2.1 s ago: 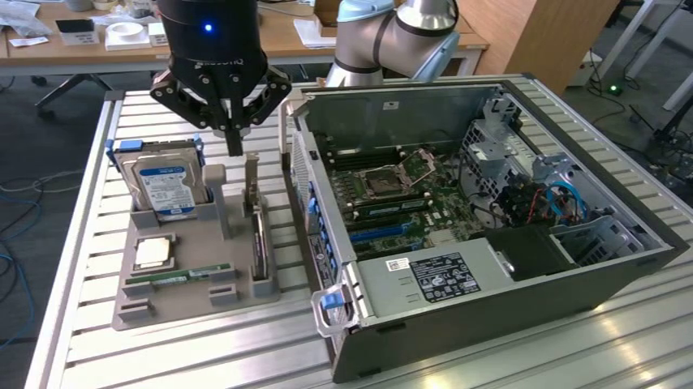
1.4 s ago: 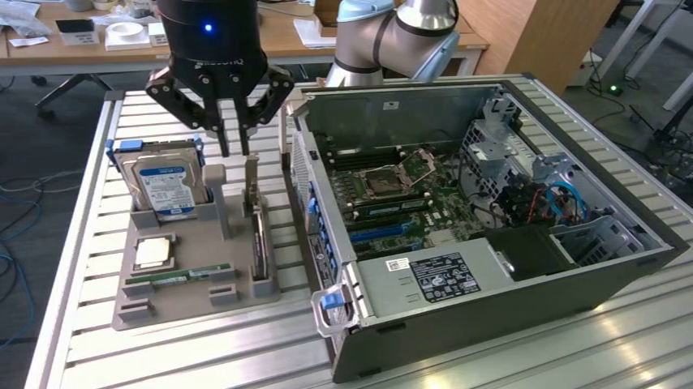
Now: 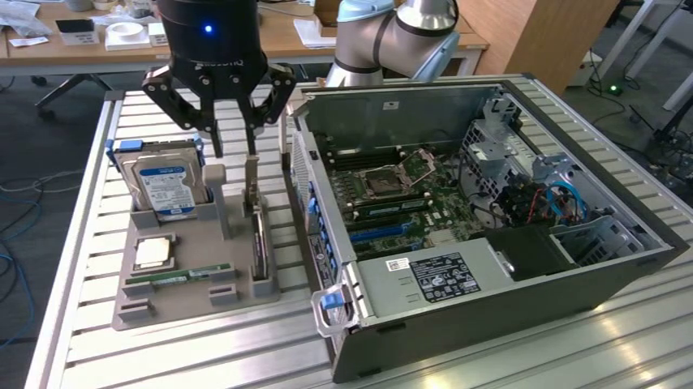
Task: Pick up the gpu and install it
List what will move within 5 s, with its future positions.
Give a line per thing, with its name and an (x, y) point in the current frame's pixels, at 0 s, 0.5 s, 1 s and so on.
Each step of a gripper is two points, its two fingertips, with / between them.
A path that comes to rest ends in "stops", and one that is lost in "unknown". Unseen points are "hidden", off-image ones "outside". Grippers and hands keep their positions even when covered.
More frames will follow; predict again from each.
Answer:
gripper: (252, 153)/(222, 155) (252, 156)/(223, 158) (252, 156)/(223, 158) (252, 157)/(223, 159) (252, 160)/(224, 162) (253, 162)/(224, 164) stops

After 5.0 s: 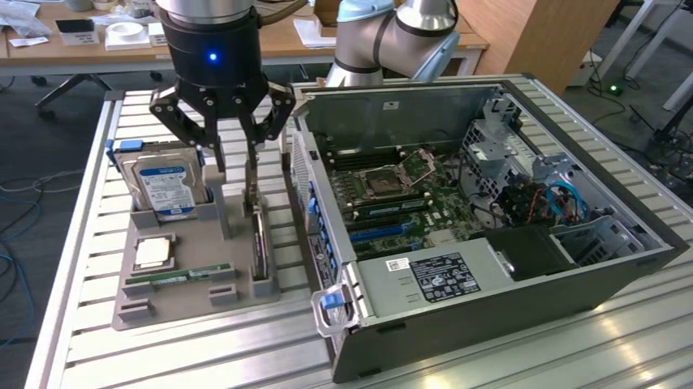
gripper: (253, 167)/(225, 169) (253, 168)/(225, 171) (253, 169)/(226, 171) (254, 169)/(226, 171) (254, 171)/(226, 173) (254, 172)/(226, 175) (254, 175)/(227, 177) (255, 179)/(228, 181) (255, 182)/(228, 184) stops

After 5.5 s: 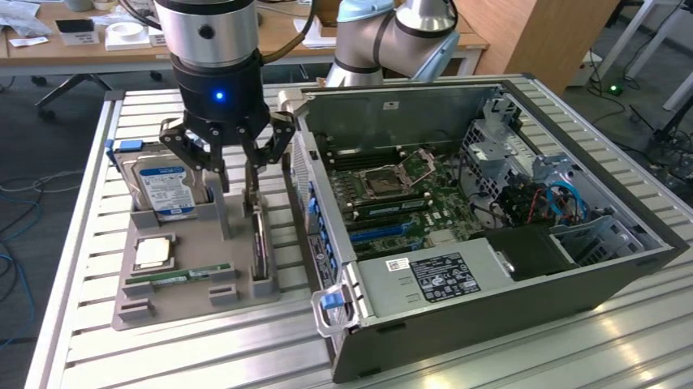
gripper: (256, 187)/(229, 189) (256, 188)/(229, 190) (256, 189)/(230, 192) (256, 190)/(230, 192) (257, 190)/(231, 192) (258, 193)/(232, 196) (258, 197)/(232, 200) (259, 201)/(233, 204) (259, 205)/(234, 207) stops

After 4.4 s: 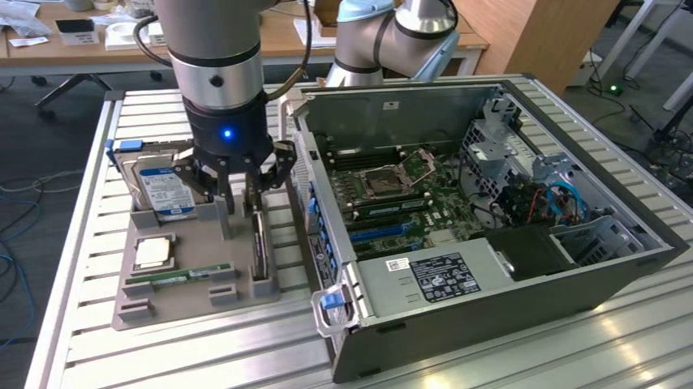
gripper: (259, 207)/(234, 210) (260, 209)/(235, 212) (261, 209)/(236, 212) (265, 209)/(240, 212) (267, 209)/(242, 212) (267, 211)/(243, 213) (267, 214)/(243, 217) (268, 218)/(244, 221) (268, 220)/(244, 223) stops

